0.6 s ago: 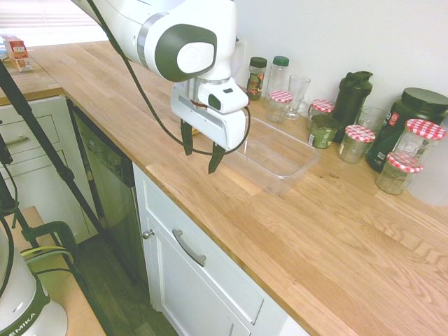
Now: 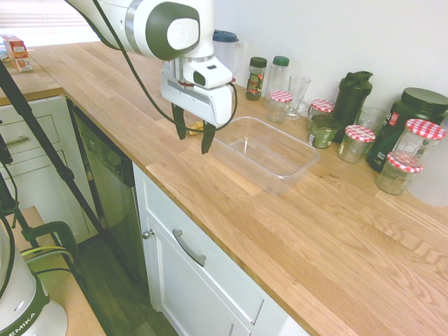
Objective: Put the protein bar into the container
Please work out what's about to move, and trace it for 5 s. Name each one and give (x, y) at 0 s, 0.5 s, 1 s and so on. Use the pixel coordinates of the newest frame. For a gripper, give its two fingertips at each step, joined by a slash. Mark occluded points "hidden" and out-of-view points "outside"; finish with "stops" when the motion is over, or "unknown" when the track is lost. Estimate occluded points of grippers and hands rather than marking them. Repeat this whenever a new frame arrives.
yellow and teal protein bar: (199, 126) (199, 126) (199, 126) (199, 126) (199, 126) (199, 126) (199, 125) (203, 120) (228, 89) (247, 119) (249, 137)
gripper: (206, 153)/(185, 139) (193, 119)/(173, 109) (195, 114)/(178, 105) (204, 123)/(188, 114) (204, 131)/(188, 122) (204, 131)/(188, 122) (201, 128)/(191, 122) (201, 122)/(196, 120) (217, 85)/(211, 81) (248, 121)/(242, 116) (249, 141)/(243, 136)

